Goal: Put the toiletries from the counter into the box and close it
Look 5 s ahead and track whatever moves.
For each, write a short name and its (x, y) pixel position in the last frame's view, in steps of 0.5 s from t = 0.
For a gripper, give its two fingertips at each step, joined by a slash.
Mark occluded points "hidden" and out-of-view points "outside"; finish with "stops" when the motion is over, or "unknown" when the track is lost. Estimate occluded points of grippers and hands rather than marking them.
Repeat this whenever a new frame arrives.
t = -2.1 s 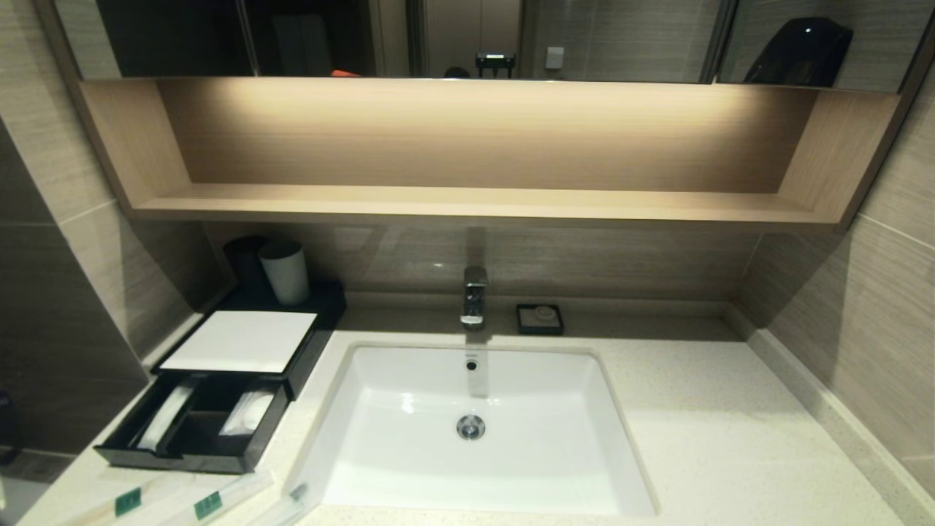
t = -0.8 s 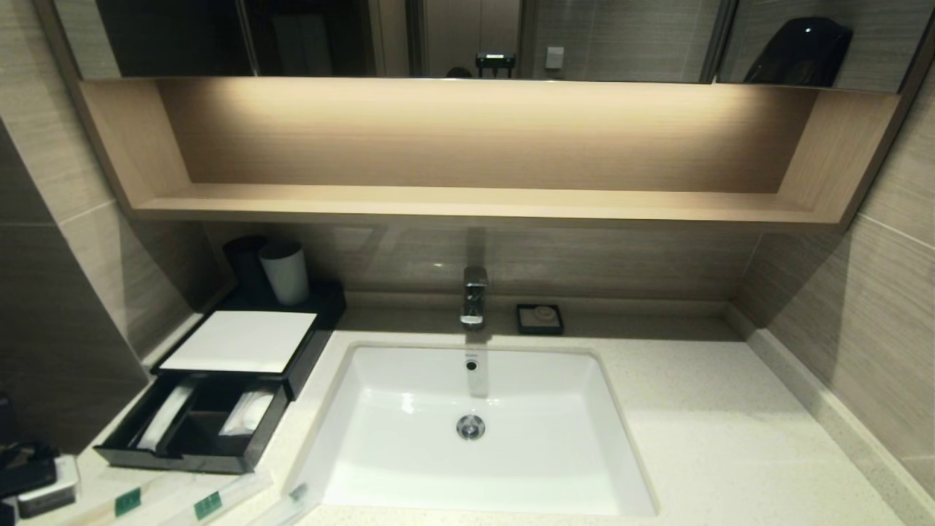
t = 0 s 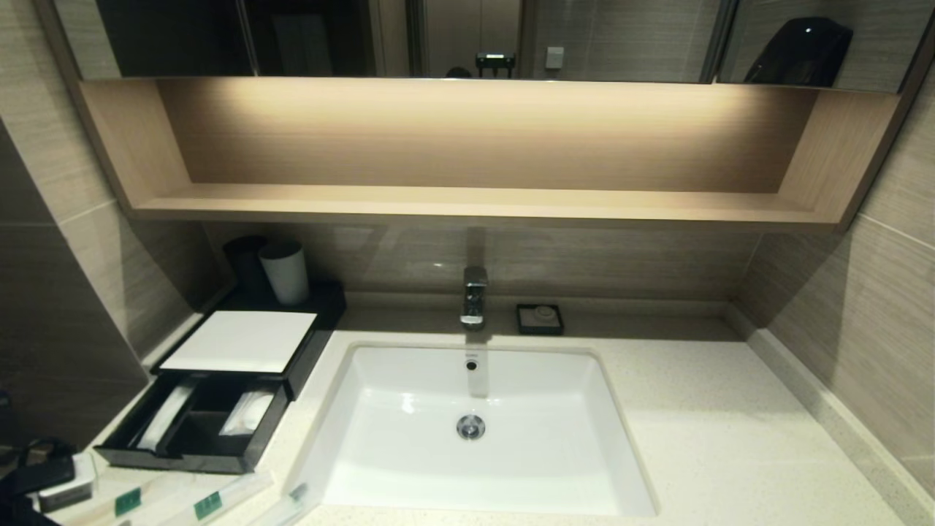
wrapped white toothbrush with green label: (190, 514) (190, 514) (190, 514) (190, 514) (190, 514) (190, 514) (189, 514) (186, 512) (183, 510) (169, 473) (140, 423)
robot's left gripper: outside outside outside outside outside outside outside outside outside outside (45, 475)/(45, 477)

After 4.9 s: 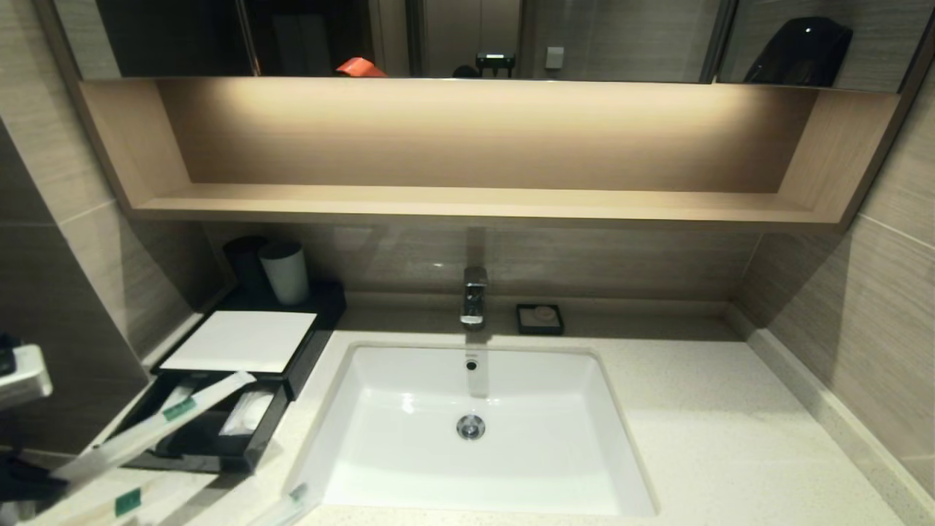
wrapped white toothbrush with green label: (153, 428) (103, 408) (94, 395) (88, 384) (87, 378) (101, 386) (115, 395) (113, 399) (115, 404) (121, 407) (127, 412)
robot's left gripper: (56, 493)/(57, 495) (14, 466)/(14, 468) outside/(0, 457) outside (35, 411)/(37, 411) (66, 411)/(68, 410) (81, 420)/(83, 420) (70, 422)/(72, 423) (72, 422)/(74, 423) (71, 429)/(73, 429) (72, 440)/(73, 440)

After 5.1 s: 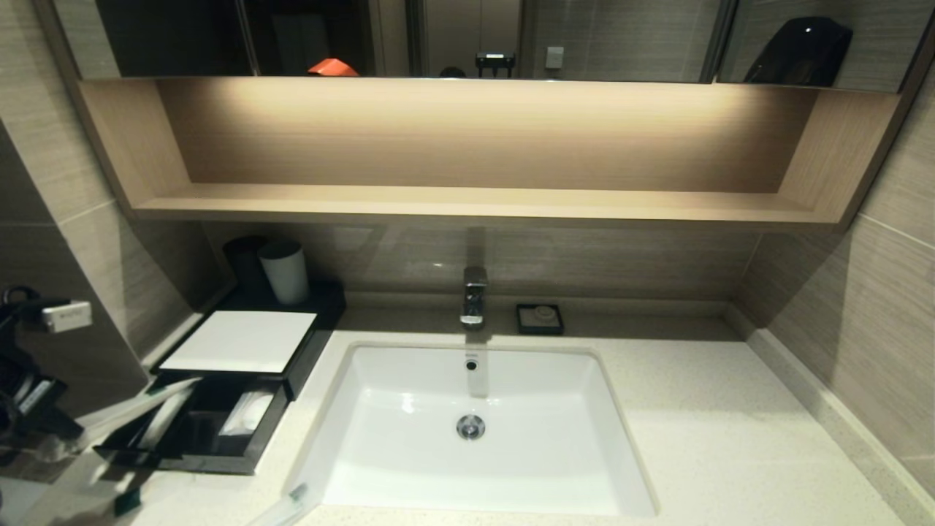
wrapped white toothbrush with green label: (129, 413) (133, 413) (134, 413) (138, 412) (144, 409) (147, 409) (152, 405) (163, 406) (170, 407) stops
robot's left gripper: (74, 438)/(76, 439) (83, 436)/(84, 436) (92, 429)/(94, 429) (104, 422)/(106, 422) (119, 420)/(121, 420) (131, 415)/(132, 416) (149, 406)/(150, 406) (162, 406)/(164, 407) (174, 407)/(175, 408) (178, 410)/(179, 410) (176, 406)/(190, 408)

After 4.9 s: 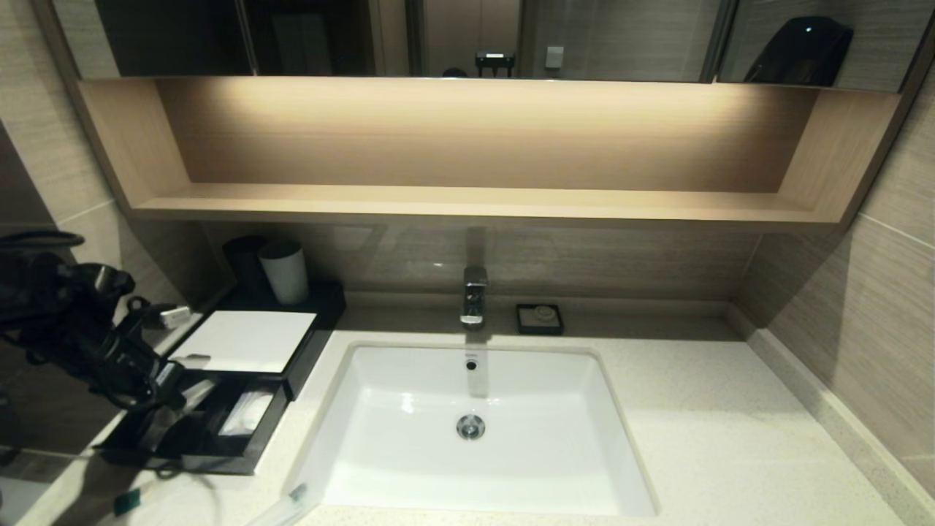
robot's left gripper: (180, 408)/(184, 408) (166, 403)/(202, 408) (148, 393)/(200, 397) (126, 391)/(170, 391) (62, 433)/(65, 433) (7, 469)/(10, 468) outside outside outside outside outside

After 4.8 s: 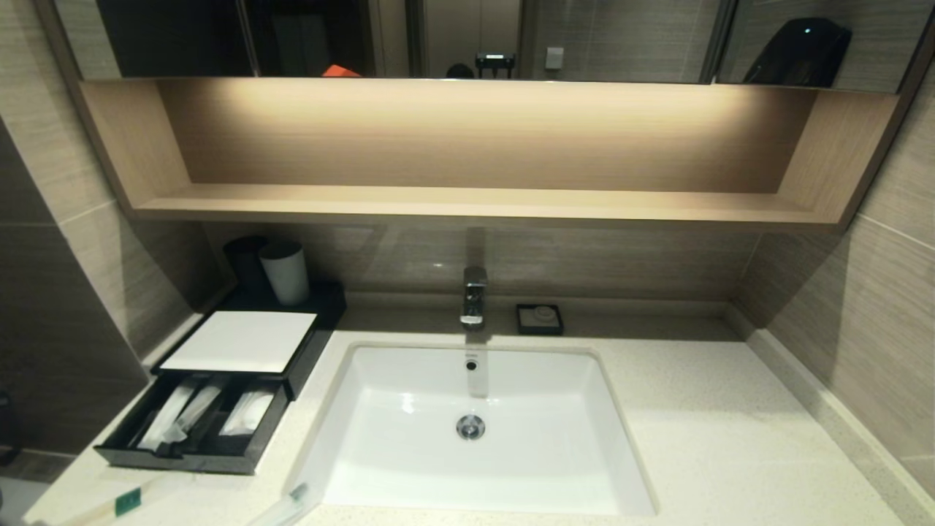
robot's left gripper: outside outside outside outside outside (6, 521)/outside outside outside outside outside (26, 518)/outside

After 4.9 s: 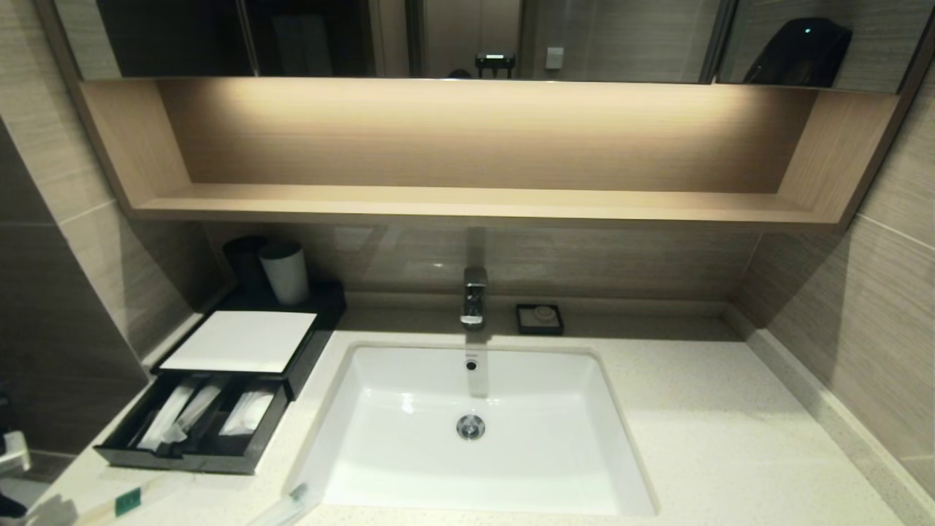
robot's left gripper: (25, 521)/outside (22, 476)/outside (24, 459)/(48, 517) (36, 472)/outside (43, 480)/outside (46, 485)/outside (48, 489)/outside (50, 497)/outside stops

